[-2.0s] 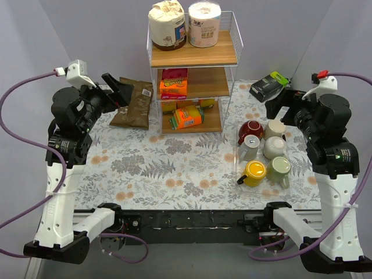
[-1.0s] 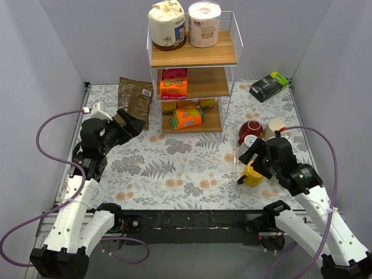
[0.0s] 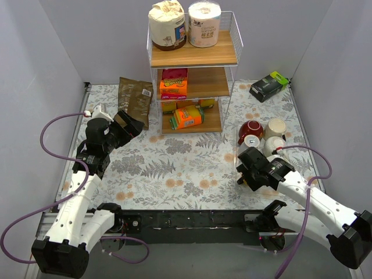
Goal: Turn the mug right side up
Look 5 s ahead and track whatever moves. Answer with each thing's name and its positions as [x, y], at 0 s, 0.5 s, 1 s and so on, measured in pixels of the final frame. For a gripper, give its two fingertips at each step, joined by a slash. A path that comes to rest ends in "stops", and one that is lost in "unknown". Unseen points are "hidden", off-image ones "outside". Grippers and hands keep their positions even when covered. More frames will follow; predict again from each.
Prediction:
yellow mug: [253, 174] hidden hidden [250, 170] [234, 155] [215, 141] [209, 145] [208, 147] [209, 148] [206, 150] [190, 150]
robot's left gripper: [128, 134]/[143, 123] [128, 134]/[143, 123] [135, 140]/[149, 130] [146, 144]/[157, 135] [163, 150]/[168, 144] [183, 154]/[185, 147] [193, 157]/[198, 157] [202, 154]/[211, 157] [206, 157]/[209, 158] [205, 159]/[207, 160] [194, 166]/[197, 166]
robot's right gripper: [240, 171]/[248, 182] [244, 176]/[247, 182] [246, 176]/[246, 176] [244, 174]/[244, 174] [228, 160]/[228, 160] [207, 140]/[207, 140] [202, 148]/[202, 148] [201, 149]/[201, 149] [202, 150]/[202, 150] [202, 151]/[202, 151] [200, 153]/[203, 156]

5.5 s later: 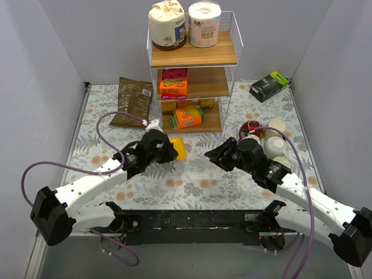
yellow mug: [174, 149] [147, 138] [149, 138] [152, 137] [153, 137] [154, 137] [156, 139] [169, 148] [179, 161] [181, 164] [182, 165]
robot's left gripper: [174, 154]/[177, 153] [144, 138]/[145, 135] [145, 140]/[145, 138] [147, 138]/[148, 136] [149, 139]/[150, 136] [151, 139]/[151, 136] [151, 137]/[151, 135] [152, 150]/[158, 135] [151, 144]/[162, 148] [160, 153]/[173, 155] [157, 152]/[171, 154]
robot's right gripper: [206, 154]/[210, 159] [213, 153]/[218, 158] [189, 152]/[201, 151] [164, 146]/[174, 134] [158, 138]/[167, 126] [160, 135]/[165, 128] [163, 133]/[163, 133] [177, 143]/[177, 143] [187, 157]/[187, 157] [191, 158]/[191, 158] [189, 160]/[192, 156]

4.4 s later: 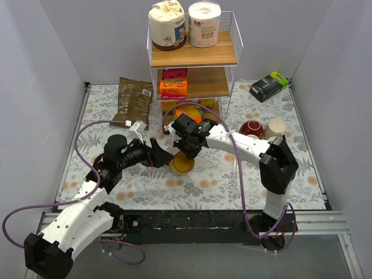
yellow mug: [181, 164] [182, 165] [183, 165] [183, 165] [183, 165] [183, 162] [176, 156] [144, 152] [112, 149] stops
robot's left gripper: [161, 153]/[174, 156] [156, 152]/[170, 154] [157, 153]/[171, 154] [170, 149]/[184, 150] [172, 151]/[183, 156] [178, 155]/[182, 157] [168, 153]/[170, 153] [122, 142]/[124, 141] [100, 153]/[102, 152] [99, 156]/[105, 152] [86, 138]/[102, 122]
robot's right gripper: [189, 157]/[189, 157] [190, 159]/[192, 156] [186, 160]/[191, 152] [209, 145]/[217, 139] [215, 150]/[224, 144] [216, 152]/[224, 146] [218, 156]/[226, 151] [221, 153]/[230, 149] [226, 149]/[236, 145] [233, 143]/[245, 140] [241, 147]/[254, 148]

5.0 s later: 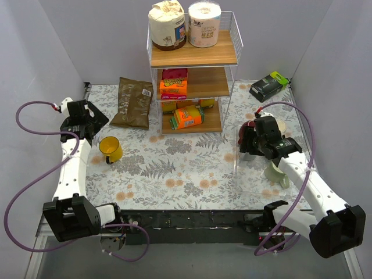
light grey footed mug: [249, 148] [249, 148] [249, 148] hidden hidden [232, 124] [217, 123] [216, 124] [218, 126] stops
robot's left gripper: [86, 137]/[102, 121] [90, 128]/[106, 113] [101, 117]/[116, 104] [116, 117]/[128, 106] [142, 123]/[150, 115] [183, 145]/[187, 142] [203, 145]/[206, 145] [210, 143]/[212, 142] [213, 142]/[214, 141] stops
robot's right gripper: [241, 147]/[254, 149] [241, 152]/[250, 155] [242, 152]/[247, 154] [244, 155]/[244, 155] [242, 152]/[242, 152] [229, 134]/[230, 135] [214, 134]/[215, 134] [214, 136]/[214, 136] [215, 139]/[215, 139] stops

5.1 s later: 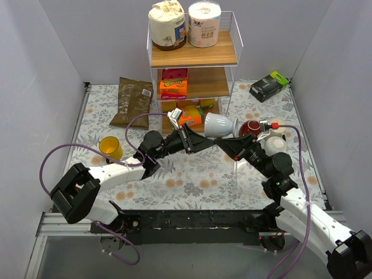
light grey footed mug: [220, 127] [217, 131] [189, 137] hidden hidden hidden hidden [131, 145] hidden hidden [131, 145]
robot's left gripper: [215, 143]/[215, 142] [209, 141]/[210, 140] [185, 146]/[187, 145] [145, 151]/[148, 151] [134, 150]/[138, 149] [132, 150]/[135, 149] [131, 149]/[134, 148] [124, 156]/[138, 147] [128, 145]/[146, 132] [143, 146]/[163, 141] [146, 141]/[164, 138]
robot's right gripper: [215, 139]/[215, 139] [210, 146]/[211, 147] [209, 157]/[213, 160] [211, 160]/[215, 163] [212, 160]/[216, 163] [211, 161]/[216, 164] [212, 161]/[216, 164] [212, 158]/[217, 161] [227, 145]/[239, 151] [238, 132]/[251, 138] [238, 134]/[249, 139]

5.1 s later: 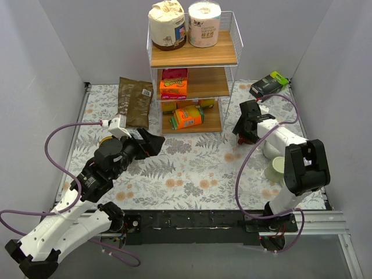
dark red mug: [251, 131] [251, 131] [251, 132] [248, 133] [238, 130] [226, 132] [226, 130] [226, 132] [227, 134] stops
robot's left gripper: [146, 140]/[164, 137] [146, 139]/[165, 136] [145, 139]/[164, 137] [151, 140]/[169, 139] [174, 148]/[187, 150] [198, 154]/[205, 156] [212, 157]/[218, 154] [219, 153]/[221, 152] [222, 153]/[223, 152] stops
robot's right gripper: [238, 134]/[249, 140] [240, 135]/[248, 139] [244, 137]/[245, 137] [245, 137]/[247, 137] [235, 139]/[236, 140] [224, 144]/[224, 145] [223, 143]/[223, 143] [224, 146]/[223, 146] [223, 150]/[223, 150] stops

